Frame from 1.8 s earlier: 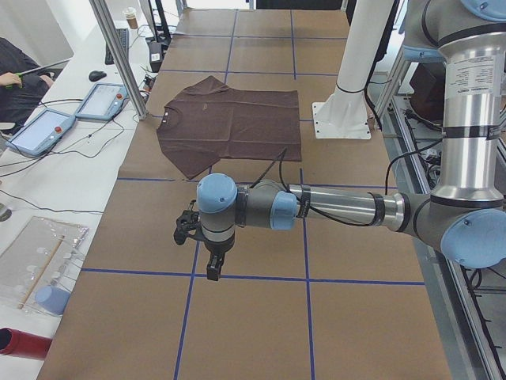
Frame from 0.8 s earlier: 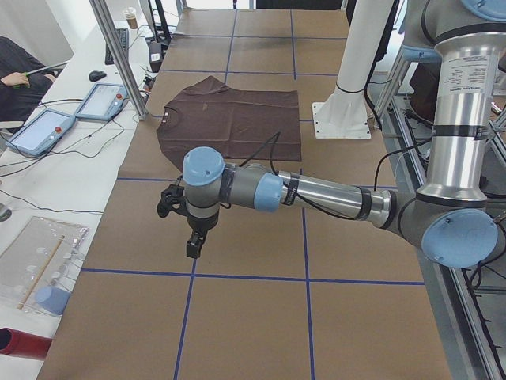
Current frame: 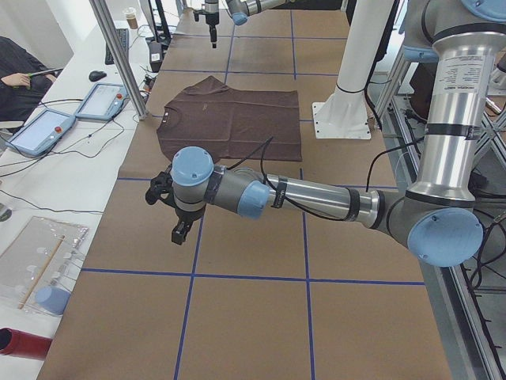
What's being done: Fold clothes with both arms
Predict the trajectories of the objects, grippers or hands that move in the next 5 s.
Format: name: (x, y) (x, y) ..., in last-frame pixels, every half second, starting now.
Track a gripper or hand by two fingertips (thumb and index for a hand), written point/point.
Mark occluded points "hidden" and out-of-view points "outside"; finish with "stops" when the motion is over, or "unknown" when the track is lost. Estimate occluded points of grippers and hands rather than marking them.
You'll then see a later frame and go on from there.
green-handled reacher stick: (44, 73) (44, 74) (44, 76) (43, 76) (43, 76) (43, 76) (43, 76) (43, 76) (43, 77) (47, 68) (53, 51)
robot's left gripper: (182, 239)/(196, 213) (175, 239)/(190, 214) (173, 236)/(188, 212) (172, 236)/(188, 211) (172, 236)/(188, 211) (172, 236)/(188, 211) (171, 235)/(187, 211) (171, 235)/(187, 210) (171, 235)/(187, 210) (170, 234)/(185, 209) (162, 209)/(174, 186)
robot's right gripper: (215, 48)/(213, 43) (208, 65)/(208, 58) (208, 76)/(208, 68) (209, 79)/(209, 70) (211, 80)/(211, 72) (212, 80)/(211, 76) (210, 78)/(210, 78) (205, 78)/(205, 78) (202, 92)/(202, 92) (204, 99)/(202, 93) (207, 92)/(207, 84)

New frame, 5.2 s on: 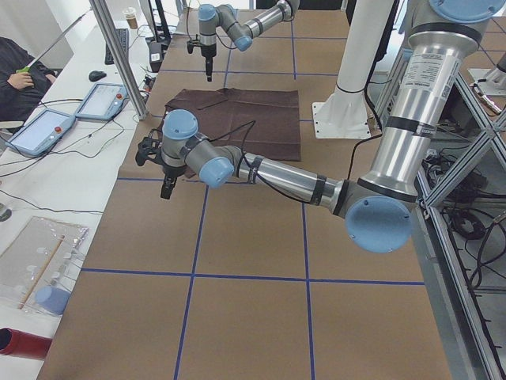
robot's left gripper: (167, 196)/(175, 174) (188, 173)/(190, 155) (190, 174)/(189, 156) (185, 179)/(185, 163) (186, 180)/(186, 164) (188, 180)/(188, 165) (189, 180)/(189, 167) (189, 177)/(189, 169) (189, 166)/(189, 166) (187, 137)/(187, 137) (193, 125)/(193, 124)
robot's right gripper: (210, 82)/(211, 74) (221, 63)/(222, 55) (226, 61)/(227, 53) stops

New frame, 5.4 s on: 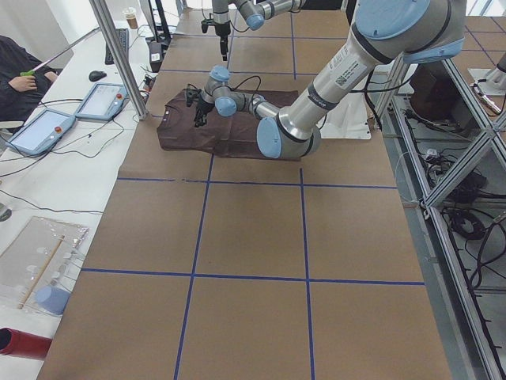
green-handled reacher stick: (57, 54) (57, 54) (58, 54) (58, 53) (55, 48) (51, 40) (47, 32) (38, 23) (26, 12) (20, 9) (16, 8)
hand on the left: (32, 77)/(36, 85) (32, 77)/(36, 85) (32, 76)/(36, 84) (32, 75)/(36, 83) (31, 73)/(35, 81) (28, 70)/(34, 78) (26, 67)/(32, 76) (31, 77)/(34, 85) (39, 93)/(39, 100) (40, 98)/(38, 106) (40, 101)/(37, 108)
hand on the right: (51, 76)/(57, 79) outside outside outside outside outside (33, 47)/(36, 40) (31, 38)/(33, 32) (28, 26)/(29, 19) (25, 22)/(25, 16) (22, 22)/(22, 15)
robot's left gripper: (196, 127)/(196, 122) (204, 126)/(203, 112) (218, 127)/(219, 112) (221, 126)/(223, 111) (221, 125)/(223, 110) (222, 125)/(223, 110) (221, 125)/(223, 110) (222, 126)/(224, 111) (260, 139)/(255, 123) (298, 151)/(289, 138) (303, 161)/(293, 149)
robot's right gripper: (226, 61)/(227, 53) (230, 63)/(232, 55) (255, 76)/(256, 69) (282, 89)/(284, 81) (292, 94)/(293, 86) (294, 96)/(295, 88) (295, 94)/(295, 93) (295, 92)/(295, 92) (295, 91)/(295, 91) stops

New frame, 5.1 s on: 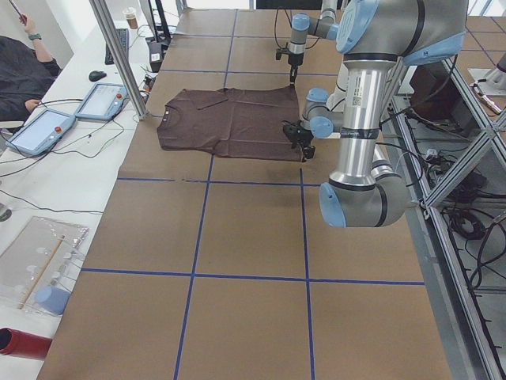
brown T-shirt: (231, 123) (231, 123) (231, 123) (231, 123) (234, 121) (252, 118) (259, 117) (256, 119) (252, 121) (244, 121) (239, 122)
green-handled reacher stick: (16, 8) (14, 8) (14, 8) (14, 9) (14, 10) (14, 11) (13, 11) (12, 12) (10, 12) stops
hand on the right: (21, 21)/(21, 15) (20, 21)/(19, 14) (19, 20)/(18, 14) (20, 19)/(18, 13) (21, 19)/(19, 12) (21, 20)/(18, 13) (20, 20)/(16, 13) (18, 20)/(14, 12) (17, 20)/(13, 12) (15, 20)/(10, 12) (13, 21)/(7, 12)
robot's left gripper: (303, 162)/(293, 149) (302, 163)/(293, 151) (301, 163)/(293, 153) (297, 156)/(296, 156) (297, 148)/(297, 148) (311, 129)/(311, 129) (337, 112)/(337, 111) (317, 111)/(317, 111) (290, 122)/(290, 122) (252, 128)/(252, 127) (223, 145)/(222, 144)
robot's right gripper: (292, 89)/(292, 89) (291, 88)/(291, 88) (290, 88)/(290, 88) (289, 88)/(290, 87) (289, 84)/(289, 84) (302, 72)/(302, 72) (314, 63)/(314, 62) (293, 68)/(293, 68) (263, 67)/(263, 67) (234, 68)/(234, 68) (214, 73)/(214, 73)

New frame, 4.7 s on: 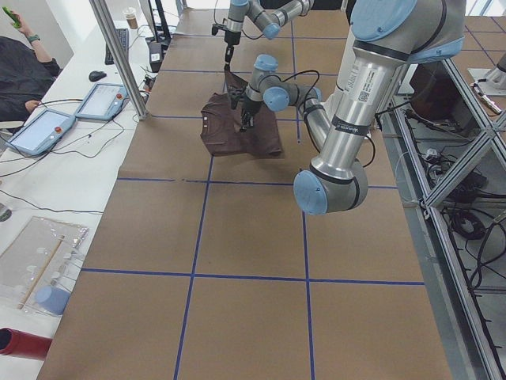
green-handled reacher stick: (9, 13) (8, 16) (7, 19) (8, 20) (9, 22) (8, 23) (8, 22) stops
robot's left gripper: (240, 133)/(240, 132) (217, 149)/(217, 149) (213, 147)/(213, 146) (213, 144)/(213, 142) (215, 146)/(213, 133) (222, 137)/(219, 122) (223, 133)/(221, 118) (223, 130)/(221, 115) stops
robot's right gripper: (226, 70)/(226, 69) (210, 74)/(210, 74) (206, 75)/(206, 75) (208, 78)/(208, 77) (216, 79)/(218, 74) (235, 84)/(237, 78) (244, 91)/(246, 86) (247, 90)/(248, 88) (250, 88)/(251, 86) (255, 92)/(256, 90) (258, 90)/(258, 90)

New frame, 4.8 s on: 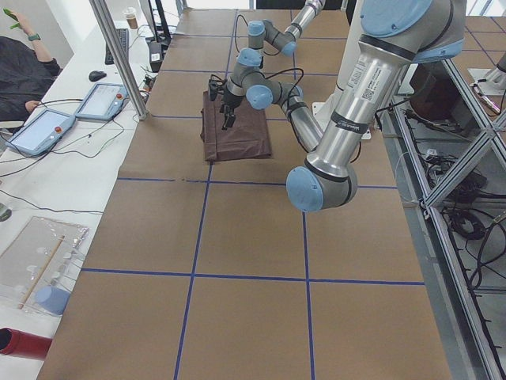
brown T-shirt: (236, 125) (249, 115) (262, 105) (269, 101) (269, 101) (269, 101) (269, 101) (269, 101) (267, 102) (260, 107) (248, 114)
green-handled reacher stick: (10, 18) (10, 19) (9, 21) (9, 20) (10, 19) (9, 22) (14, 25) (20, 29) (24, 34) (27, 40) (27, 45)
hand on the right: (13, 20)/(5, 10) (12, 21)/(4, 12) (11, 22)/(3, 13) (11, 21)/(4, 12) (12, 20)/(5, 10) (11, 23)/(3, 14) (15, 25)/(8, 16) (20, 28)/(13, 19) (26, 35)/(19, 27) (28, 41)/(21, 34) (28, 46)/(20, 39)
robot's left gripper: (223, 129)/(221, 114) (224, 128)/(222, 112) (226, 124)/(224, 108) (256, 126)/(249, 111) (280, 136)/(270, 125) (281, 139)/(271, 129) (284, 137)/(275, 128) (285, 135)/(281, 131) (280, 133)/(279, 133) (251, 138)/(251, 138) (203, 142)/(203, 141)
robot's right gripper: (256, 92)/(257, 91) (268, 83)/(268, 83) (304, 73)/(304, 73) (299, 71)/(297, 67) (281, 63)/(279, 60) (278, 63)/(277, 59) (278, 63)/(276, 59) (277, 63)/(276, 59) (276, 62)/(275, 58) stops

